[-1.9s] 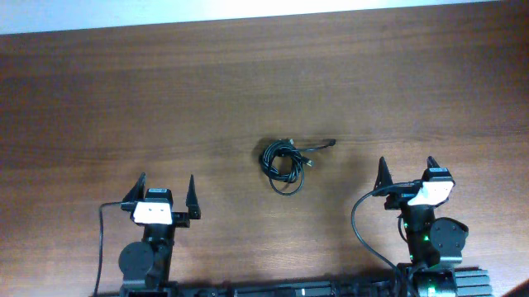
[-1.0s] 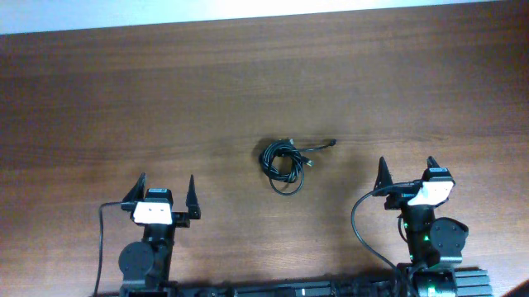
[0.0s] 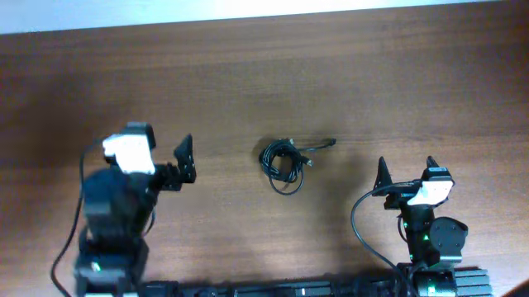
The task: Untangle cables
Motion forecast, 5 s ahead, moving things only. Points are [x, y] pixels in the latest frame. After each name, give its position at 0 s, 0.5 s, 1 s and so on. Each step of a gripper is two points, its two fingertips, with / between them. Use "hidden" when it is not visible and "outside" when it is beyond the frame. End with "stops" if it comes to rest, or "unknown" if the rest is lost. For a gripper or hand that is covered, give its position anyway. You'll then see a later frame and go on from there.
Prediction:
long black cable: [286, 163] [289, 163] [291, 163] [289, 163] [243, 140] [242, 136] [241, 123] [242, 128] [241, 134] [243, 141] [245, 148]
black cable: [283, 163] [286, 163] [288, 163] [286, 164] [240, 140] [239, 134] [239, 121] [239, 126] [236, 132] [239, 140] [242, 147]
black cable with silver plugs: [281, 161] [284, 161] [286, 162] [285, 162] [239, 138] [237, 132] [237, 120] [238, 125] [234, 130] [236, 137] [238, 144]
robot's left gripper: [143, 137]/[189, 137] [242, 134]/[278, 131] [243, 167]/[267, 154] [265, 164]/[278, 159] [217, 128]/[217, 128] [229, 109]/[229, 109] [226, 96]/[226, 96] [236, 105]/[236, 105] [216, 109]/[216, 109] [212, 112]/[234, 126] [243, 144]/[243, 144]
robot's right gripper: [382, 159]/[425, 158] [382, 159]/[425, 158] [382, 159]/[425, 158] [382, 159]/[425, 158] [382, 159]/[426, 158] [344, 162]/[372, 153] [266, 139]/[271, 137] [259, 108]/[267, 106] [257, 123]/[258, 123] [259, 153]/[259, 153] [259, 156]/[259, 156]

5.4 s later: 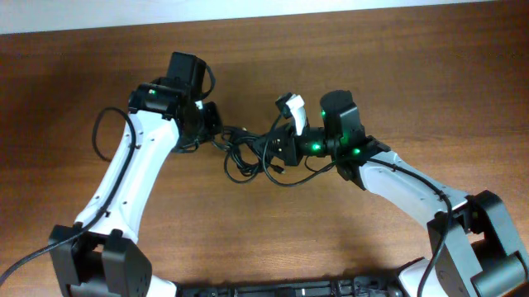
long black cable: [246, 153] [253, 159] [259, 162] [261, 153] [263, 143] [254, 133] [224, 129] [234, 136] [245, 143] [254, 150] [255, 154]
black cable: [244, 153] [251, 158] [257, 161] [258, 152] [260, 142] [252, 133] [224, 131] [234, 137] [244, 144] [252, 150] [253, 155]
black cable with silver plugs: [240, 150] [247, 155] [252, 157] [249, 145] [246, 134] [240, 124] [219, 117] [229, 126] [240, 135] [248, 143] [250, 146]
robot's left gripper: [207, 133]/[207, 133] [206, 115]/[233, 124] [234, 131]/[251, 143] [226, 142]/[226, 142] [212, 132]/[212, 132] [207, 117]/[207, 117] [221, 102]/[221, 102] [216, 118]/[216, 118] [221, 111]/[221, 111] [232, 119]/[232, 119] [240, 131]/[240, 131]
robot's right gripper: [258, 141]/[258, 141] [261, 148]/[261, 148] [263, 156]/[263, 156] [267, 150]/[268, 150] [279, 136]/[279, 136] [271, 133]/[271, 133] [270, 131]/[280, 131] [254, 125]/[261, 125] [259, 144]/[259, 144] [264, 152]/[265, 153] [262, 150]/[263, 151]

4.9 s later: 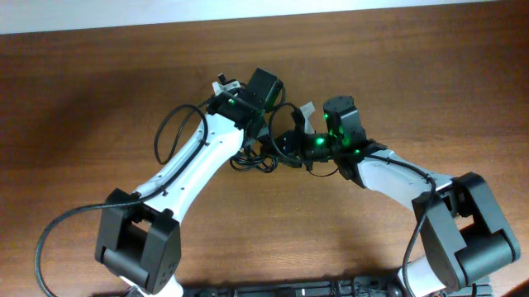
long black cable: [255, 154] [255, 153] [255, 151] [245, 148] [239, 139] [271, 125] [295, 133] [298, 144] [295, 149] [292, 138] [285, 126]
black cable: [253, 155] [253, 154] [254, 152] [244, 149] [237, 139] [267, 125] [293, 132] [296, 143] [292, 147] [273, 136] [252, 122]
black cable with silver plugs: [250, 147] [250, 144] [250, 141] [241, 139] [232, 133] [253, 118] [281, 128] [289, 142] [286, 147] [254, 131] [221, 112]
robot's left gripper: [240, 130]/[240, 130] [203, 135]/[231, 130] [224, 176]/[243, 157] [211, 158]/[212, 157] [223, 157]/[224, 156] [255, 136]/[256, 135] [235, 126]/[248, 125] [247, 127]/[260, 142] [270, 144]/[275, 158] [269, 128]/[269, 128] [133, 116]/[133, 116]
robot's right gripper: [262, 150]/[263, 151] [263, 144]/[264, 145] [261, 150]/[261, 151] [254, 146]/[268, 151] [247, 155]/[260, 157] [268, 126]/[269, 126] [322, 149]/[322, 149] [297, 154]/[297, 154] [294, 157]/[294, 157] [300, 154]/[301, 155] [392, 122]/[392, 122]

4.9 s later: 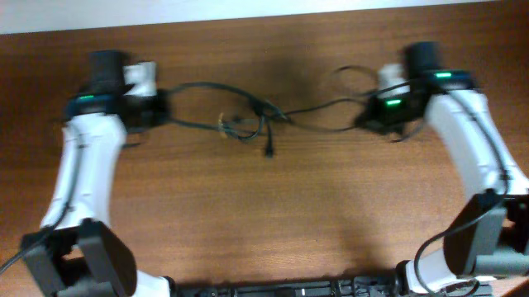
long black cable: [289, 122] [271, 136] [276, 141] [299, 140] [303, 147] [346, 132] [345, 138] [385, 116] [355, 95] [348, 60] [385, 60]
black cable: [252, 120] [252, 128] [257, 131] [266, 128] [266, 127] [268, 118] [267, 115] [284, 109] [287, 102] [292, 98] [295, 97]
black cable with silver plugs: [217, 111] [232, 117] [243, 119] [250, 118] [248, 118] [219, 124] [215, 120] [220, 115] [224, 111] [236, 107] [240, 106]
robot's left gripper: [185, 112]/[185, 112] [225, 106]/[225, 106] [196, 87]/[196, 87] [205, 101]/[234, 101] [216, 133]/[240, 124] [159, 163]/[159, 163] [171, 151]/[175, 150] [168, 152]/[183, 145] [165, 152]/[197, 136] [219, 136]/[248, 122] [215, 134]/[245, 122]
robot's right gripper: [343, 126]/[343, 127] [289, 112]/[318, 108] [300, 136]/[308, 137] [327, 116]/[352, 118] [312, 167]/[313, 166] [462, 78]/[462, 78] [330, 150]/[351, 145] [390, 118]/[390, 118] [350, 61]/[350, 61] [269, 28]/[269, 27] outside

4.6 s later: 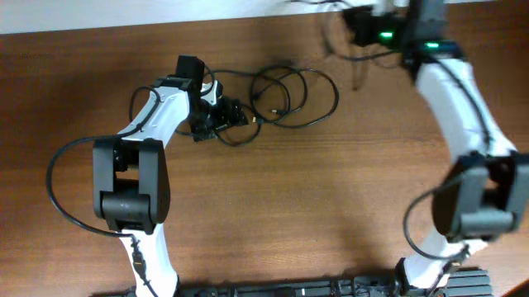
long black cable: [351, 50] [397, 64] [443, 78] [480, 88] [483, 84] stops
black cable: [295, 97] [295, 97] [295, 97] [295, 97] [295, 97] [301, 97] [305, 104] [299, 120] [293, 139] [264, 116] [475, 120]
black cable with silver plugs: [240, 106] [240, 106] [240, 106] [240, 106] [240, 106] [242, 106] [240, 109] [229, 114] [231, 117] [225, 116] [226, 114]
robot's left gripper: [218, 135]/[248, 123] [215, 134]/[245, 122] [214, 133]/[245, 122] [214, 133]/[244, 122] [213, 131]/[244, 120] [212, 131]/[243, 120] [205, 134]/[206, 134] [182, 154]/[182, 154] [180, 154]/[183, 152] [179, 154]/[183, 152] [160, 161]/[190, 141]
robot's right gripper: [347, 14]/[347, 14] outside [469, 52]/[500, 70] [353, 57]/[385, 65] [298, 83]/[333, 75] [327, 110]/[327, 110] [395, 50]/[395, 50] [278, 73]/[279, 73] [256, 128]/[277, 121] [232, 108]/[232, 108] [458, 97]/[458, 97]

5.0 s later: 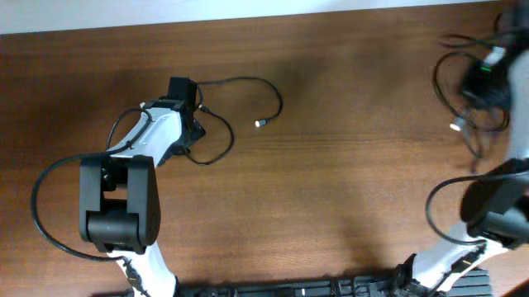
black cable: [475, 120] [493, 138] [511, 157] [514, 166] [513, 171] stops
black cable with silver plugs: [226, 114] [226, 114] [226, 114] [232, 111] [239, 108] [235, 104] [224, 104] [196, 142] [219, 130] [288, 68] [386, 36]
robot's left gripper: [160, 161]/[190, 141] [167, 160]/[196, 139] [172, 159]/[200, 137] [173, 158]/[201, 137] [176, 155]/[206, 136] [182, 86]/[223, 77] [107, 127]/[148, 104] [106, 131]/[147, 108] [103, 131]/[142, 104] [110, 140]/[148, 113] [110, 139]/[148, 113]
robot's right gripper: [458, 97]/[458, 97] [526, 157]/outside [513, 164]/[519, 170] [499, 156]/[501, 158] [447, 89]/[469, 105] [287, 82]/[315, 79] [268, 107]/[278, 114] [258, 118]/[259, 118] [205, 157]/[225, 139] [328, 60]/[328, 60] [406, 43]/[432, 42]

